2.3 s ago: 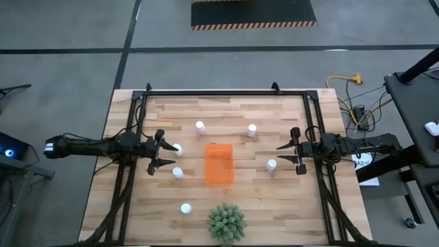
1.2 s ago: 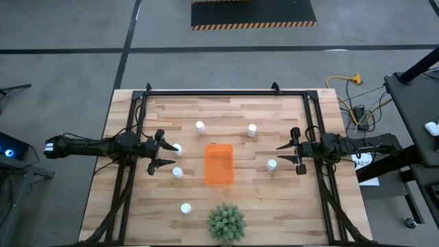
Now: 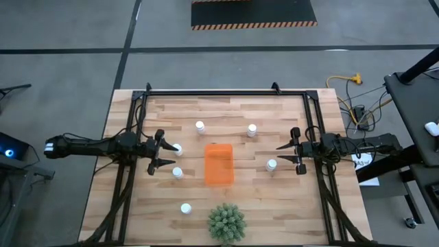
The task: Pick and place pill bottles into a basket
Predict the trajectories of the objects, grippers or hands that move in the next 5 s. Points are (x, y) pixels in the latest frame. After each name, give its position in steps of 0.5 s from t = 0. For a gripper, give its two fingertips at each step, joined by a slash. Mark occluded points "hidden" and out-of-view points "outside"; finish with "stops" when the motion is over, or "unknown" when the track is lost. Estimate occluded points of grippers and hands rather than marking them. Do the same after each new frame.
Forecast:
robot's right gripper: (277, 156)/(276, 150) (277, 156)/(276, 150) (277, 156)/(276, 150) (277, 156)/(276, 150) (285, 149)/(283, 142) (346, 125)/(345, 118) (397, 104)/(396, 96) outside outside outside (352, 32)/(355, 23)

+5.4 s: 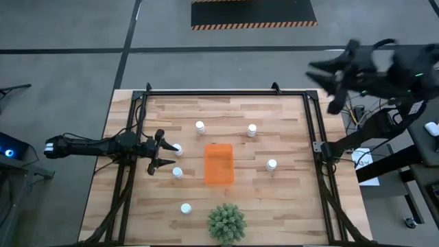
robot's right gripper: (306, 74)/(308, 66) (279, 109)/(281, 102) (275, 130)/(275, 123) (282, 146)/(281, 140) (277, 160)/(275, 154) (276, 165)/(275, 159) (272, 165)/(271, 160) (274, 165)/(272, 160) (274, 167)/(271, 157) stops

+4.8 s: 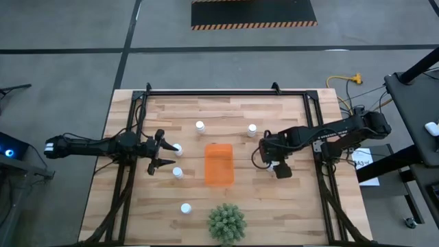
robot's right gripper: (273, 169)/(270, 157) (273, 170)/(270, 159) (272, 170)/(270, 159) (272, 168)/(270, 161) (274, 168)/(273, 161) (270, 164)/(269, 157) (249, 170)/(247, 163) (233, 177)/(229, 170) (229, 179)/(225, 173) (230, 181)/(226, 176) (231, 182)/(226, 175)

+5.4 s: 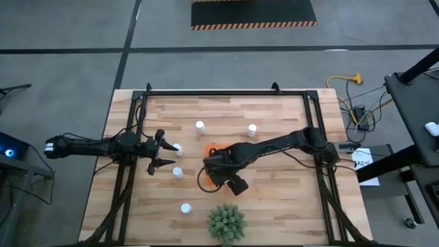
robot's right gripper: (228, 182)/(222, 173) (236, 176)/(230, 166) (243, 153)/(240, 143) (247, 132)/(249, 124) (249, 129)/(254, 122) (249, 131)/(254, 123) (250, 133)/(255, 126) (250, 133)/(254, 126) (249, 135)/(253, 129) (251, 132)/(254, 127) (244, 138)/(247, 133)

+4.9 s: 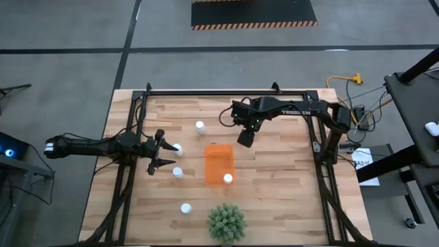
robot's right gripper: (246, 136)/(248, 131) (243, 147)/(245, 141) (241, 154)/(242, 148) (236, 155)/(238, 148) (229, 163)/(230, 156) (226, 167)/(225, 160) (229, 167)/(229, 161) (229, 168)/(229, 162) (230, 169)/(229, 161) (227, 169)/(226, 158) (213, 164)/(211, 153)

